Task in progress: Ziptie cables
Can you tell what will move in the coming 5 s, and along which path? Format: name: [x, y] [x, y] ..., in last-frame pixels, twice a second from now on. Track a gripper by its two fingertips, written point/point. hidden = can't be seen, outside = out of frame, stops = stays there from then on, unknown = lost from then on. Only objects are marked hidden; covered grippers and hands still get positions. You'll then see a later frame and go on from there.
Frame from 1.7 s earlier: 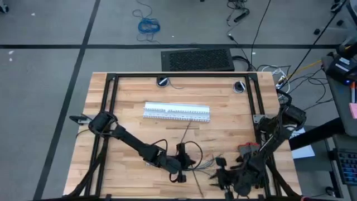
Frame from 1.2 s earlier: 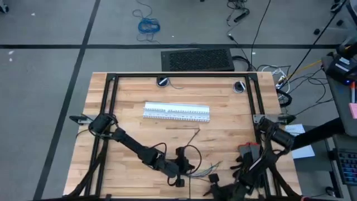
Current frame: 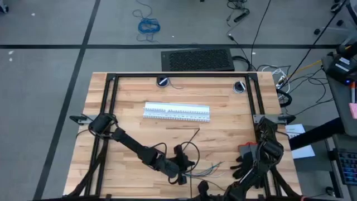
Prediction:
black zip tie: [191, 184] [191, 184] [191, 183] [191, 183] [191, 183] [192, 180] [192, 173] [190, 169] [189, 166] stops
right gripper: [190, 200]/[191, 200] outside outside [190, 199]/[191, 200] [191, 199]/[191, 200] [192, 195]/[192, 197] [192, 179]/[193, 180] [191, 173]/[191, 174] [189, 172]/[189, 174] [189, 170]/[189, 172] [189, 169]/[189, 171]

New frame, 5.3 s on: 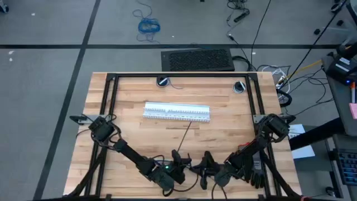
right gripper: [189, 168]/[189, 170] [189, 169]/[189, 170] [190, 165]/[190, 167] [190, 165]/[190, 167] [189, 165]/[189, 167] [188, 164]/[188, 166] [190, 165]/[190, 167] [195, 162]/[195, 170] [188, 160]/[189, 165] [189, 164]/[189, 166] [190, 154]/[190, 156]

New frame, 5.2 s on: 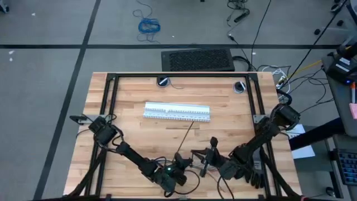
left gripper: [192, 159]/[192, 161] [191, 159]/[192, 162] [189, 159]/[191, 163] [188, 159]/[191, 164] [190, 159]/[192, 164] [189, 156]/[191, 161] [190, 156]/[191, 161] [192, 158]/[192, 160] [192, 160]/[192, 162] [192, 162]/[192, 165] [192, 164]/[192, 169]
right gripper: [191, 150]/[191, 152] [192, 150]/[192, 152] [193, 150]/[193, 151] [194, 150]/[194, 151] [193, 149]/[193, 151] [193, 149]/[193, 150] [193, 149]/[193, 150] [194, 148]/[194, 150] [196, 145]/[196, 147] [198, 145]/[198, 147] [199, 145]/[199, 147]

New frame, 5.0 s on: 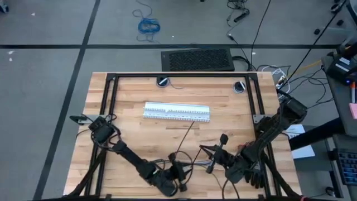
black zip tie: [183, 140] [183, 140] [183, 140] [183, 140] [183, 139] [182, 139] [182, 139] [182, 139] [179, 139] [174, 138] [171, 136]
black zip tie: [195, 158] [195, 155] [195, 155] [195, 155] [195, 154] [195, 154] [195, 153] [196, 152] [199, 154] [200, 155] [199, 144]
left gripper: [192, 164]/[192, 169] [189, 158]/[192, 166] [189, 156]/[192, 163] [190, 156]/[192, 160] [191, 156]/[192, 158] [192, 156]/[193, 158] [193, 158]/[193, 159] [193, 159]/[193, 161] [193, 164]/[192, 168] [193, 170]/[192, 177] [191, 172]/[192, 178]
right gripper: [199, 145]/[199, 147] [200, 141]/[200, 143] [199, 142]/[199, 143] [199, 142]/[199, 143] [199, 142]/[199, 143] [199, 142]/[199, 143] [199, 141]/[199, 142] [201, 139]/[201, 140] [205, 140]/[205, 141] [208, 140]/[208, 142] [206, 126]/[204, 127]

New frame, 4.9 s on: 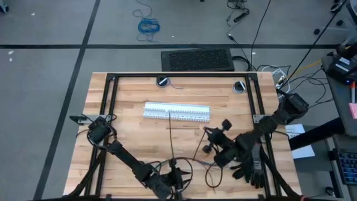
multicolored wire bundle: [191, 161] [191, 161] [191, 161] [187, 157] [182, 150] [176, 143] [176, 147] [177, 153] [178, 157] [178, 159] [178, 163]
black zip tie: [171, 136] [171, 136] [171, 136] [167, 135] [165, 133] [158, 135] [156, 139] [160, 143] [160, 144] stops
black zip tie: [199, 144] [200, 143] [197, 145] [199, 159] [208, 160] [189, 152] [187, 154] [184, 162] [184, 173] [182, 175] [181, 171]
left gripper: [191, 173]/[192, 179] [190, 169]/[191, 175] [194, 158]/[195, 163] [197, 147]/[199, 153] [193, 135]/[196, 139] [181, 126]/[186, 129] [178, 133]/[185, 139] [180, 143]/[186, 149] [180, 149]/[185, 156] [181, 153]/[184, 160] [181, 151]/[185, 161]
right gripper: [205, 127]/[204, 128] [210, 119]/[206, 121] [201, 126]/[199, 128] [199, 156]/[201, 164] [194, 184]/[194, 188] [197, 159]/[196, 162] [197, 142]/[195, 148] [189, 146]/[187, 151] [197, 166]/[196, 174] [184, 146]/[183, 152] [191, 157]/[191, 164]

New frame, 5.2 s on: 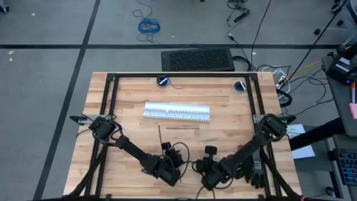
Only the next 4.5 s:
multicolored wire bundle: [178, 164] [178, 164] [176, 159] [176, 159] [175, 158] [175, 157] [175, 157] [175, 157] [172, 154] [170, 152]
black zip tie: [161, 146] [162, 146] [155, 146] [155, 146] [154, 147] [152, 147] [152, 147] [152, 146] [148, 147] [144, 147]
black zip tie: [180, 169] [178, 157] [172, 150] [169, 147] [167, 142] [166, 141] [166, 143] [166, 145] [162, 138] [159, 133]
left gripper: [181, 150]/[186, 162] [184, 149]/[185, 154] [176, 143]/[178, 148] [165, 139]/[168, 144] [158, 130]/[161, 134] [155, 129]/[158, 132] [157, 135]/[160, 139] [164, 142]/[166, 146] [156, 129]/[159, 133] [149, 117]/[153, 119]
right gripper: [194, 162]/[194, 169] [199, 156]/[200, 157] [206, 155]/[206, 156] [213, 162]/[213, 163] [209, 168]/[209, 169] [208, 160]/[208, 161] [208, 153]/[208, 154] [203, 152]/[203, 153] [195, 146]/[195, 149] [186, 143]/[186, 148]

